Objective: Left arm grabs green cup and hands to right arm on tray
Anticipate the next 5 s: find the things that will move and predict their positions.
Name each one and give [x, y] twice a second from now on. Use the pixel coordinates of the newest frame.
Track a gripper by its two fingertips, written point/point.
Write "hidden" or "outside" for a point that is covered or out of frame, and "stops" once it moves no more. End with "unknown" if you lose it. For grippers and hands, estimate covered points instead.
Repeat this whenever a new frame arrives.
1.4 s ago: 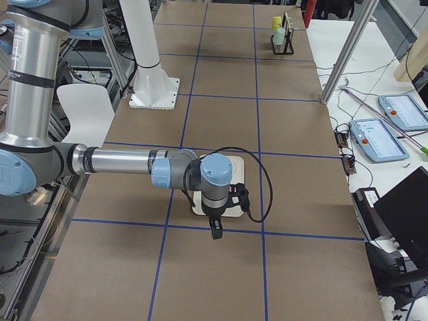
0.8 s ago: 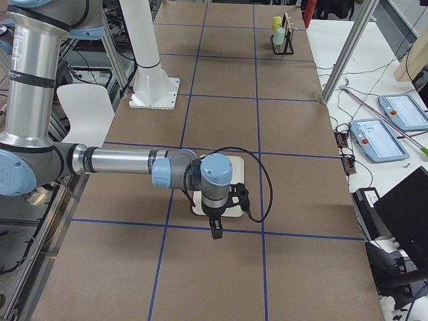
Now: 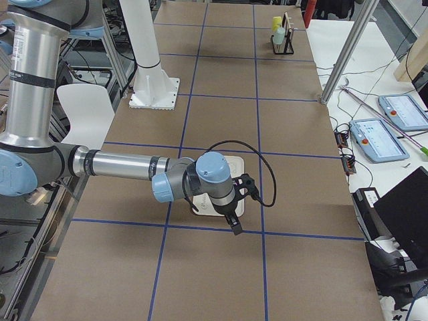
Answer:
pale green cup: [279, 36] [279, 36] [279, 36] [279, 36] [279, 36] [279, 36] [279, 36] [280, 32] [281, 28] [280, 23] [275, 16]
robot's left gripper: outside outside [273, 9]/[269, 14] [281, 20]/[279, 26] [283, 27]/[282, 35] [281, 30]/[280, 39] [281, 31]/[280, 39] [282, 32]/[281, 38] [283, 27]/[282, 33] [281, 15]/[280, 19] [277, 7]/[277, 9]
robot's right gripper: [233, 204]/[245, 224] [255, 171]/[269, 188] [265, 142]/[275, 158] [266, 129]/[275, 145] [265, 128]/[274, 144] [265, 128]/[274, 144] [265, 128]/[274, 144] [265, 128]/[274, 143] [265, 127]/[274, 142] [265, 127]/[275, 142] [269, 110]/[275, 126]

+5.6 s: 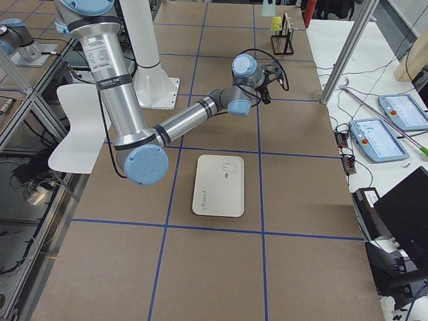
pale green cup: [268, 7] [258, 7] [248, 7] [240, 7] [234, 7] [230, 7] [229, 8] [229, 9] [230, 9] [235, 17] [242, 27]
robot's left gripper: [269, 7]/[271, 5] [261, 7]/[263, 1] [249, 7]/outside [243, 7]/outside [236, 8]/outside [232, 9]/outside [231, 10]/outside [230, 10]/outside [231, 9]/outside [237, 6]/outside [242, 4]/outside
robot's right gripper: [264, 81]/[269, 98] [252, 52]/[257, 71] [233, 22]/[239, 40] [228, 5]/[234, 22] [227, 1]/[233, 18] [225, 0]/[232, 18] outside/[230, 14] outside/[229, 10] outside/[229, 4] [226, 0]/[227, 1] [235, 13]/[235, 13]

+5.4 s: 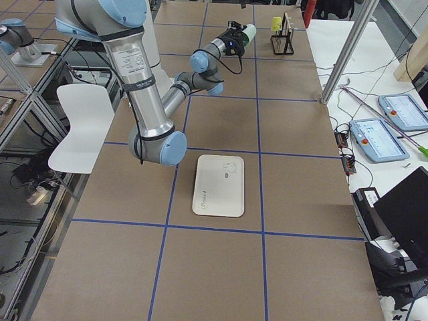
pale green cup: [247, 34] [255, 50] [254, 74] [248, 101] [243, 127] [237, 149] [233, 162] [232, 167] [226, 172] [221, 176] [221, 176]
robot's left gripper: [245, 9]/outside [251, 21]/[250, 14] [258, 20]/[256, 22] [259, 9]/[254, 15] outside/[248, 1] outside outside stops
robot's right gripper: [246, 28]/[246, 29] [259, 50]/[259, 51] [260, 73]/[260, 73] [248, 94]/[248, 95] [242, 120]/[242, 121] [233, 144]/[234, 145] [232, 157]/[233, 158] [229, 163]/[229, 163] [221, 169]/[222, 169] [221, 166]/[222, 171] [226, 155]/[230, 169]

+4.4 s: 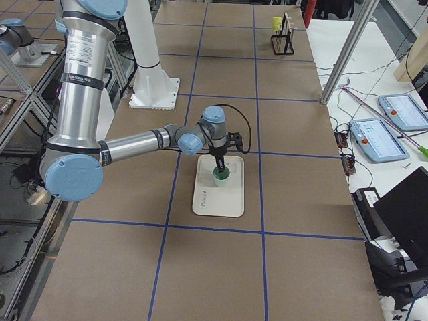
robot's right gripper: [221, 169]/[221, 171] [224, 156]/[228, 169] [230, 159]/[236, 174] [230, 178]/[239, 196] [221, 209]/[229, 230] [213, 219]/[220, 242] [214, 216]/[221, 239] stops

